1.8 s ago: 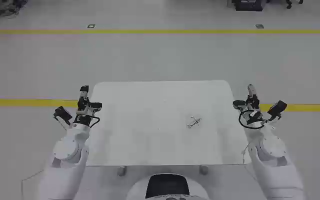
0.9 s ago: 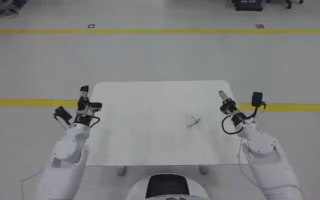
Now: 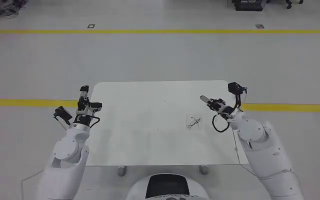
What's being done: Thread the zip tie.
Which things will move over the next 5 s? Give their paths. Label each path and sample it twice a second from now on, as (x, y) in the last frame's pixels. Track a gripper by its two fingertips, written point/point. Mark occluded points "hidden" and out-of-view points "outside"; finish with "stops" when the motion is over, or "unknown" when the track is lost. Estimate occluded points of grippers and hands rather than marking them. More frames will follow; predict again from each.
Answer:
robot's right gripper: (201, 97)/(217, 104) (193, 99)/(213, 103) (192, 99)/(214, 98) (186, 103)/(209, 99) (186, 103)/(210, 98) (187, 111)/(210, 102) (187, 114)/(209, 104) (185, 116)/(207, 107) (186, 119)/(207, 108) (185, 124)/(206, 114) (183, 124)/(203, 113)

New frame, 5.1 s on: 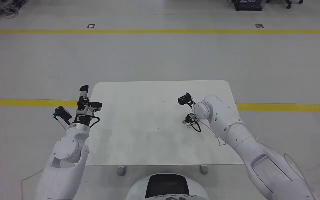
robot's right gripper: (183, 124)/(202, 113) (183, 125)/(202, 114) (182, 125)/(201, 114) (183, 126)/(202, 114) (186, 127)/(204, 114) (187, 127)/(203, 112) (189, 128)/(201, 110) (190, 130)/(201, 111) (189, 129)/(201, 112) (193, 125)/(198, 116) (192, 124)/(196, 118)

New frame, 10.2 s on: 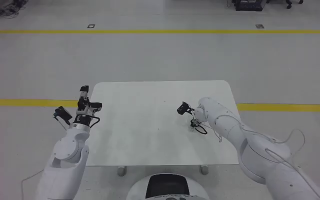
black zip tie: (195, 125) (195, 125) (195, 125) (193, 125) (192, 125) (191, 125) (189, 126) (188, 126) (188, 127) (188, 127) (190, 129)
clear plastic container with zip ties: (195, 124) (195, 124) (195, 124) (194, 124) (193, 124) (191, 124) (190, 124) (189, 124) (189, 125) (189, 125) (190, 127)
robot's right gripper: (191, 127)/(197, 120) (192, 127)/(197, 122) (191, 127)/(196, 121) (190, 127)/(195, 121) (189, 126)/(193, 120) (186, 125)/(190, 118) (185, 126)/(190, 118) (185, 128)/(190, 121) (185, 129)/(190, 123) (187, 131)/(193, 124) (188, 133)/(194, 126)

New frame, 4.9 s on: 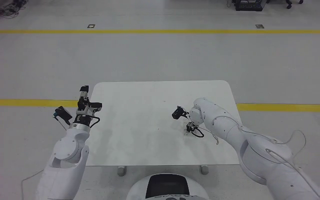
black zip tie: (190, 129) (190, 130) (190, 130) (190, 130) (190, 130) (190, 128) (190, 126) (190, 125) (189, 124) (187, 123) (186, 123)
robot's right gripper: (187, 133)/(194, 125) (188, 133)/(193, 127) (190, 130)/(191, 129) (189, 131)/(192, 127) (191, 130)/(191, 129) (191, 128)/(191, 128) (190, 126)/(190, 126) (188, 124)/(188, 123) (188, 123)/(188, 122) (187, 121)/(187, 121) (185, 121)/(185, 121)

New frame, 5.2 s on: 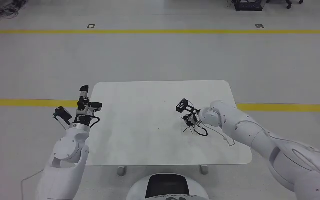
black zip tie: (186, 123) (185, 123) (184, 124) (184, 123) (184, 123) (184, 122) (186, 121) (185, 120) (183, 117) (183, 116) (186, 111)
robot's left gripper: (97, 105)/(86, 87) (97, 105)/(86, 87) (97, 105)/(86, 87) (97, 105)/(86, 87) (97, 105)/(86, 87) (97, 105)/(86, 87) (97, 105)/(86, 87) (97, 105)/(86, 87) (97, 105)/(86, 87) (97, 104)/(86, 87) (107, 104)/(110, 93)
robot's right gripper: (185, 121)/(185, 121) (184, 122)/(184, 122) (183, 123)/(183, 123) (183, 121)/(183, 121) (186, 122)/(186, 122) (185, 122)/(185, 121) (186, 121)/(186, 121) (184, 118)/(185, 118) (182, 116)/(183, 116) (183, 115)/(183, 115) (185, 109)/(185, 109)

